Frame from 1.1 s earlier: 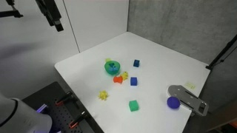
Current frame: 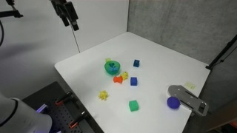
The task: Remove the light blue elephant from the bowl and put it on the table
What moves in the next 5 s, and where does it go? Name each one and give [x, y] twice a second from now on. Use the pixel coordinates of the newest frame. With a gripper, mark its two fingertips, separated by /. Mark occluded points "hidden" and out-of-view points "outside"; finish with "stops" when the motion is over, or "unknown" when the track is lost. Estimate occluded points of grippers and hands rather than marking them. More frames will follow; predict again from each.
gripper: [76, 31]/[68, 27] [92, 37]/[84, 33] [103, 42]/[95, 38] [110, 47]/[103, 44] [115, 55]/[108, 52] [116, 58]/[110, 55] [116, 64]/[109, 61] [116, 67]/[110, 64] [116, 69]/[110, 66] [116, 72]/[109, 69] [114, 71]/[110, 69]

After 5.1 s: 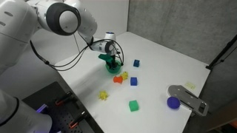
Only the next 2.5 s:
light blue elephant: [114, 68] [114, 66] [117, 61] [122, 69] [123, 71] [123, 71]
gripper: [114, 71]/[111, 69] [113, 67]/[111, 66] [115, 62]/[113, 61] [121, 65]/[118, 63] [125, 68]/[118, 64] [119, 66]/[111, 61]

